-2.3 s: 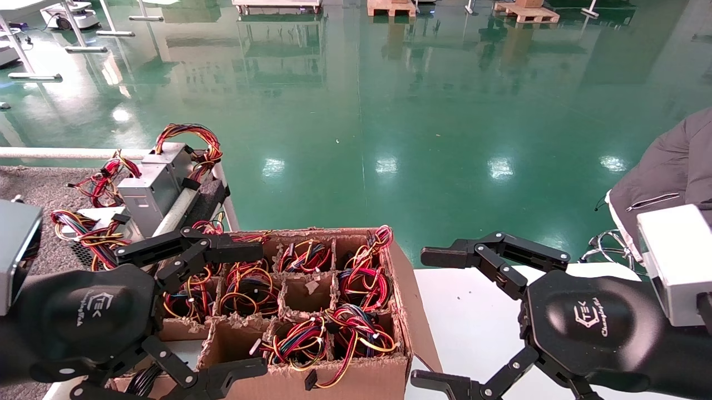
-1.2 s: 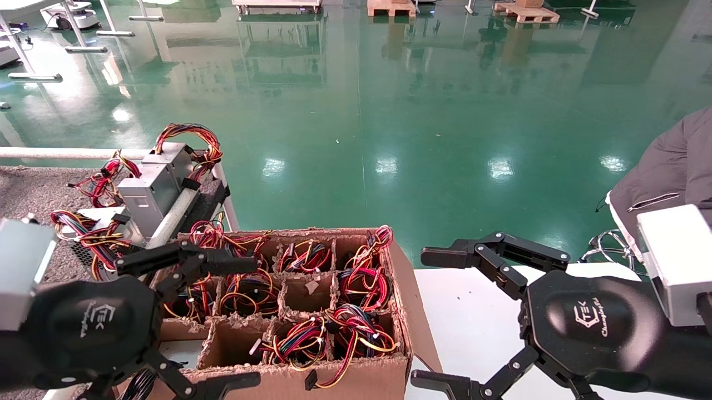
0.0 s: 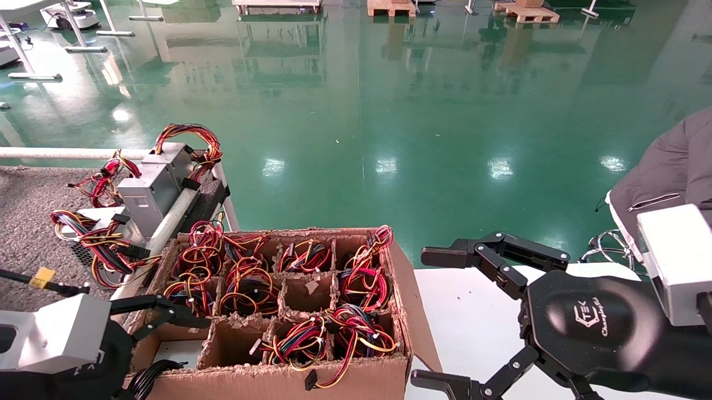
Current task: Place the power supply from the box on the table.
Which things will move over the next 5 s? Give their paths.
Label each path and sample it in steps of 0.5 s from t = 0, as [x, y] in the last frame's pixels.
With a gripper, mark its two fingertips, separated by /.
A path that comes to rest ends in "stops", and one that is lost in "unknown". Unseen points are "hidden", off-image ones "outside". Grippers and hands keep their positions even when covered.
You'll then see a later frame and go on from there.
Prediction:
robot's left gripper: outside/[227, 334] outside/[204, 333] outside/[194, 338] outside/[183, 349] outside/[173, 361] outside/[171, 369] outside/[169, 358] outside/[173, 355] outside/[176, 359] outside/[164, 365] [160, 385]/[162, 370]

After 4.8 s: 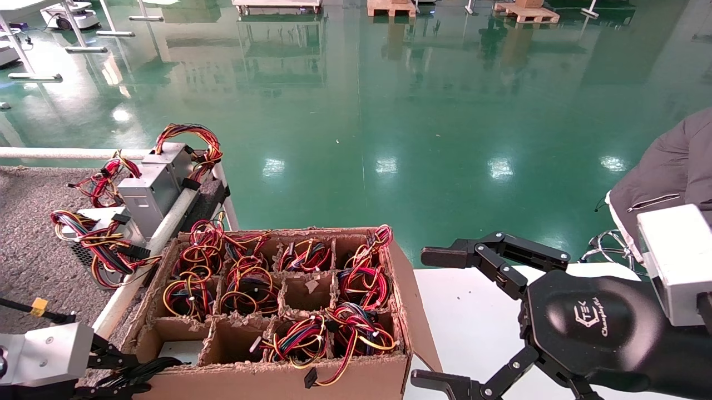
gray power supply with black cables: [176, 374] [185, 368] [199, 349] [204, 340] [200, 302] [200, 262] [178, 232] [140, 209] [101, 201] [68, 199] [37, 221]
cardboard box with dividers: [275, 324] [278, 322] [287, 316] stops
robot's left gripper: [157, 393]/[161, 370] [171, 367]/[173, 355] [199, 319]/[200, 310] [201, 293]/[202, 288] [194, 239]/[194, 234] [187, 193]/[187, 188] [164, 154]/[163, 149] [120, 123]/[118, 117] [84, 107]/[81, 101] [41, 111]/[39, 106] [11, 136]/[9, 131]
robot's right gripper: outside/[512, 289] outside/[512, 289] outside/[512, 289] outside/[512, 289] outside/[512, 289] outside/[512, 289] outside/[512, 289] outside/[512, 289] [505, 388]/[504, 296] [493, 362]/[494, 313] [489, 343]/[490, 328]

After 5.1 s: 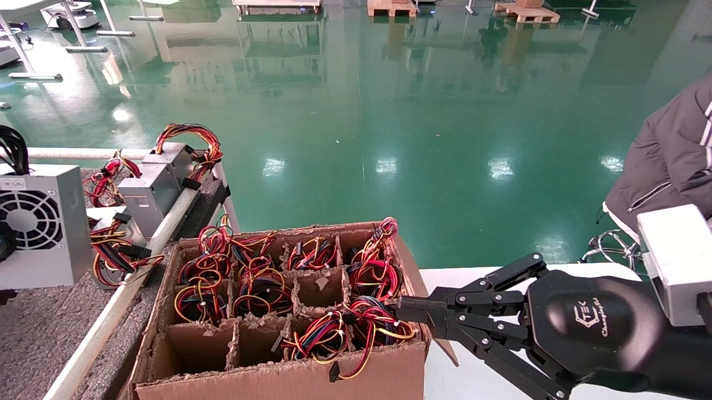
gray power supply with black cables: [31, 226] [28, 229] [42, 248] [43, 259] [43, 270] [37, 282] [35, 294] [39, 310] [37, 325] [33, 340] [26, 348]
robot's left gripper: [9, 139]/[7, 134] [6, 148]/[4, 143] [24, 166]/[22, 162] [30, 178]/[29, 173] [26, 192]/[24, 188] [19, 211]/[17, 207] [24, 227]/[22, 223] [30, 249]/[28, 245] [34, 267]/[33, 263] [31, 282]/[30, 278] [14, 282]/[13, 278]

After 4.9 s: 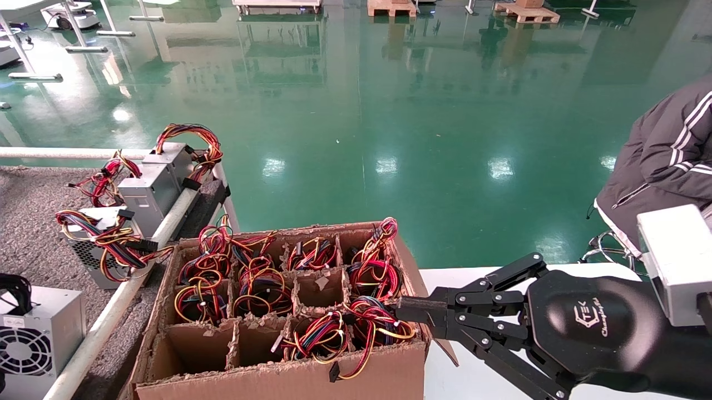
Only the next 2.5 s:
gray power supply with black cables: [27, 348] [22, 351] [21, 354] [22, 355] [27, 352] [58, 329]
robot's left gripper: [17, 282]/[15, 278] [10, 285]/[9, 281] [8, 288]/[6, 284] [8, 287]/[5, 280] [7, 295]/outside [3, 306]/outside

